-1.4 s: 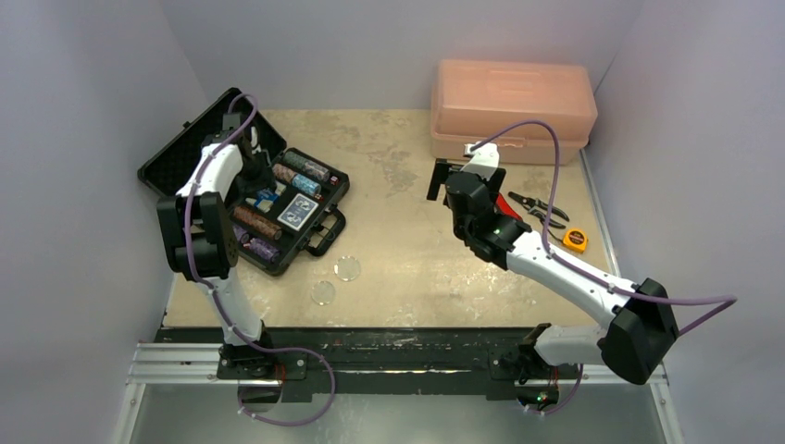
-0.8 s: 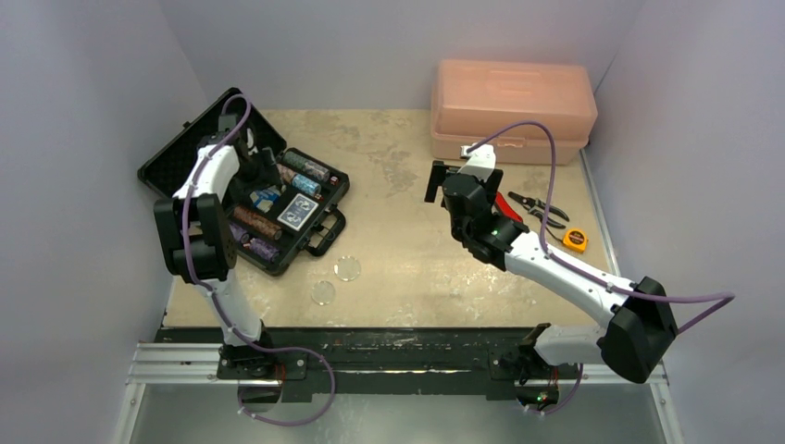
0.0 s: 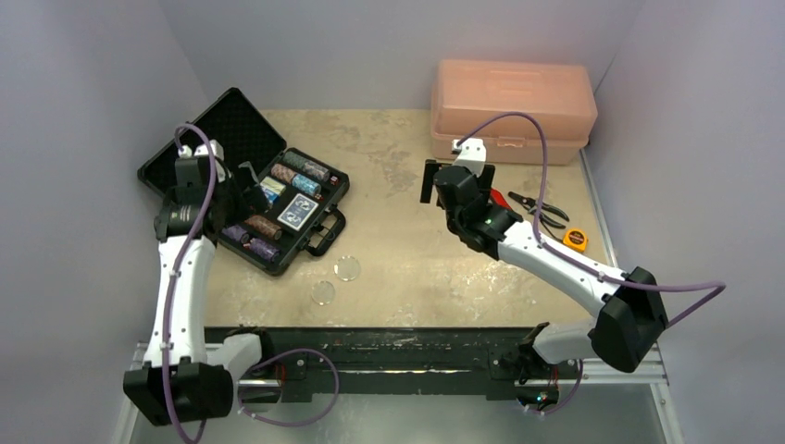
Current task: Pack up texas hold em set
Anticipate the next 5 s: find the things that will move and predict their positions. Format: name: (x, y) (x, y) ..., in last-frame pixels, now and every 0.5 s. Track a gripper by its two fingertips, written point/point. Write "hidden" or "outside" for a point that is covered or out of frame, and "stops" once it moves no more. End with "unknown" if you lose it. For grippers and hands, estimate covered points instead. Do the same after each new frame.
robot's left gripper: (231, 217)/(267, 201) (235, 243)/(270, 226) (230, 256)/(266, 238) stops
robot's right gripper: (431, 181)/(469, 184) (402, 187)/(439, 187) (376, 207)/(412, 207) (365, 224)/(400, 225) (340, 253)/(374, 249) (335, 264)/(368, 259) (334, 270)/(362, 263) (334, 272)/(359, 265) (335, 271)/(359, 264) (336, 252)/(350, 248) (326, 237)/(341, 232)

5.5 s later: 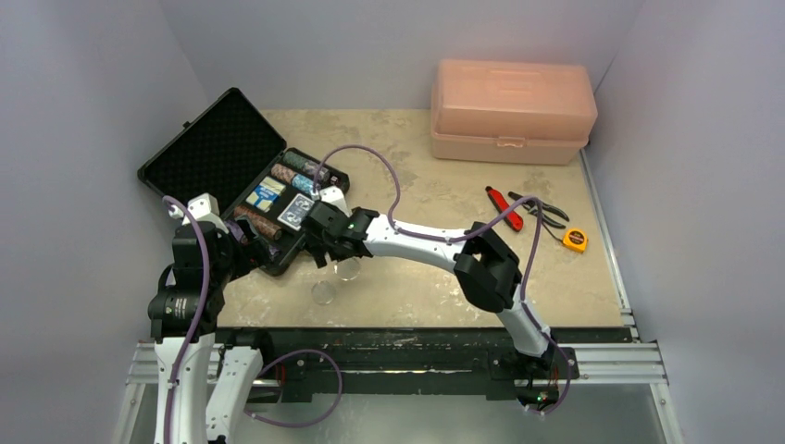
robot's right gripper: (325, 257)/(358, 244) (333, 273)/(363, 262) (336, 274)/(362, 265) (337, 273)/(360, 264) (339, 272)/(360, 263) (338, 264)/(359, 255) (327, 245)/(349, 236) (315, 222)/(337, 213) (301, 211)/(324, 203) (296, 211)/(317, 202) (292, 208)/(312, 199)

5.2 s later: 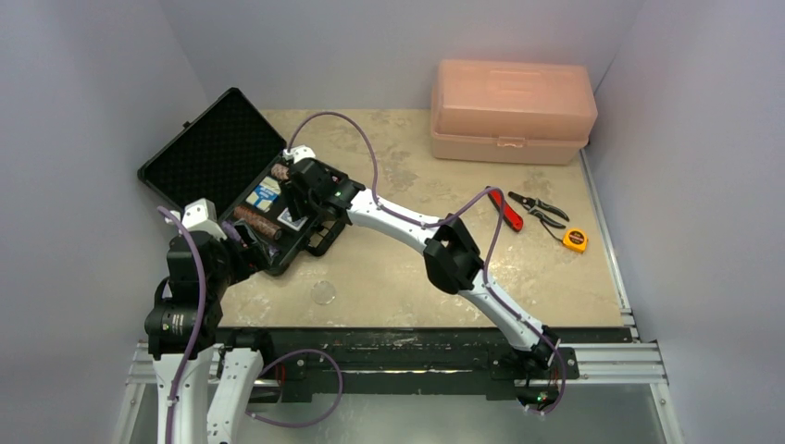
robot's left gripper: (232, 258)/(267, 244) (233, 258)/(268, 244) (233, 258)/(268, 244) (236, 259)/(275, 243) (261, 271)/(294, 252) (270, 285)/(304, 265) (279, 295)/(310, 277) (298, 299)/(328, 287) (312, 297)/(337, 288) stops
robot's right gripper: (292, 210)/(312, 201) (287, 210)/(309, 201) (281, 211)/(310, 200) (298, 198)/(331, 186) (349, 211)/(383, 204) (379, 202)/(413, 200) (386, 195)/(421, 195) (398, 188)/(433, 191) (419, 180)/(453, 186) (440, 178)/(473, 188) (444, 177)/(478, 188)

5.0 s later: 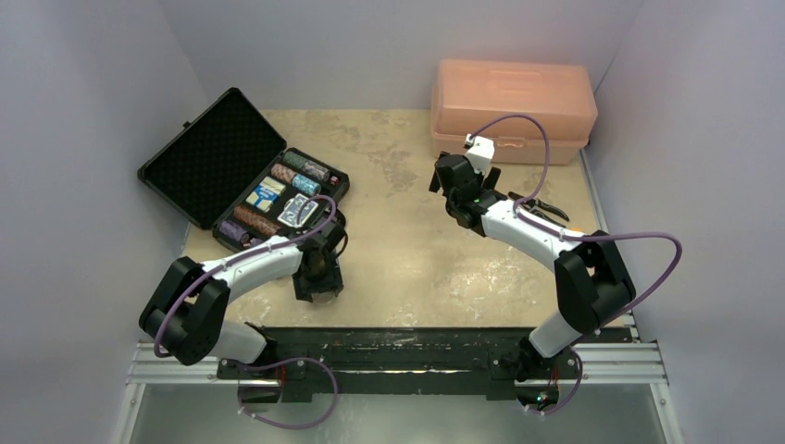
clear round dealer button: (323, 292) (323, 292) (323, 290) (323, 287) hidden hidden hidden hidden hidden (263, 193) (264, 194)
robot's left gripper: (312, 298)/(335, 292) (313, 297)/(333, 292) (313, 297)/(333, 292) (313, 288)/(333, 284) (312, 277)/(332, 273) (303, 262)/(324, 257) (277, 240)/(298, 233) (261, 211)/(281, 201) (253, 196)/(271, 185) stops

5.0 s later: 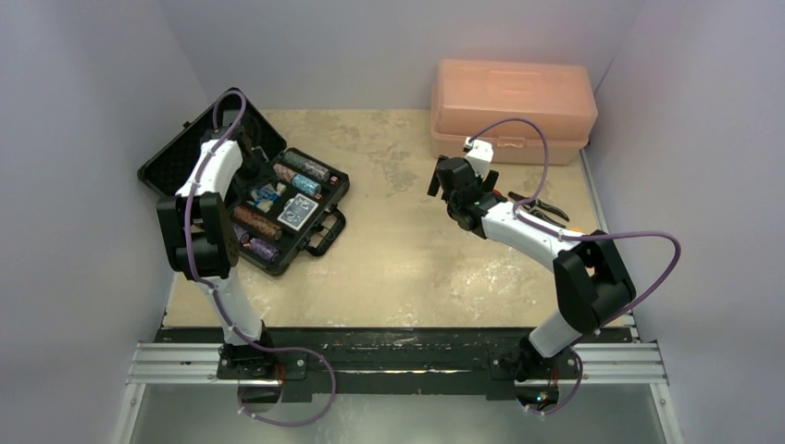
black poker set case: (245, 184) (245, 184) (245, 184) (245, 184) (245, 184) (245, 184) (245, 184) (247, 184) (259, 185) (284, 185) (318, 190)
clear round dealer button: (264, 194) (264, 194) (264, 194) hidden hidden hidden hidden (266, 193) (280, 192) (305, 192) (338, 200)
robot's left gripper: (256, 199)/(273, 190) (250, 203)/(280, 188) (245, 202)/(280, 188) (264, 230)/(301, 225) (286, 235)/(314, 233) (288, 239)/(314, 236) (294, 241)/(311, 238) (296, 242)/(313, 240) (320, 237)/(336, 237) (346, 238)/(362, 238) (376, 251)/(391, 253)

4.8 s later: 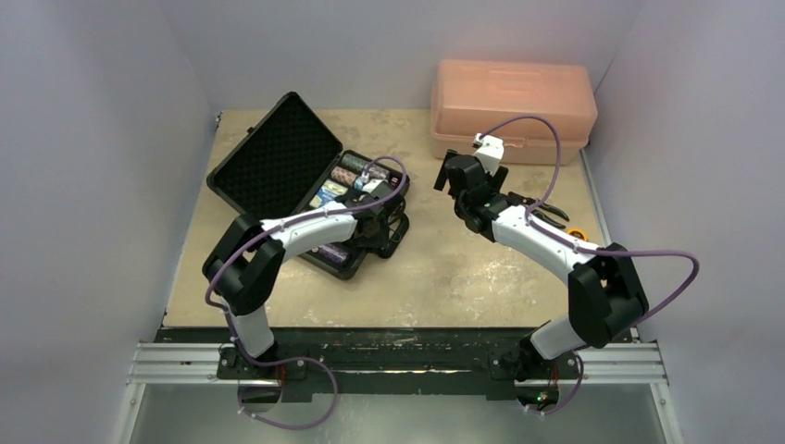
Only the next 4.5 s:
black poker set case: (308, 186) (333, 196) stops
clear round dealer button: (329, 196) (352, 206) (352, 206) hidden hidden (352, 206) stops
robot's left gripper: (365, 245)/(381, 246) (384, 259)/(400, 261) (380, 259)/(415, 268) (363, 228)/(396, 242) (283, 183)/(320, 184) (235, 170)/(261, 158) (234, 155)/(250, 143) (242, 168)/(253, 157) (229, 170)/(240, 157) (240, 182)/(248, 172)
robot's right gripper: (448, 174)/(482, 185) (448, 173)/(482, 184) (449, 179)/(484, 189) (453, 180)/(487, 191) (456, 189)/(491, 200) (452, 200)/(487, 209) (451, 203)/(485, 212) (447, 207)/(480, 215) (419, 206)/(449, 209) (395, 204)/(401, 204)

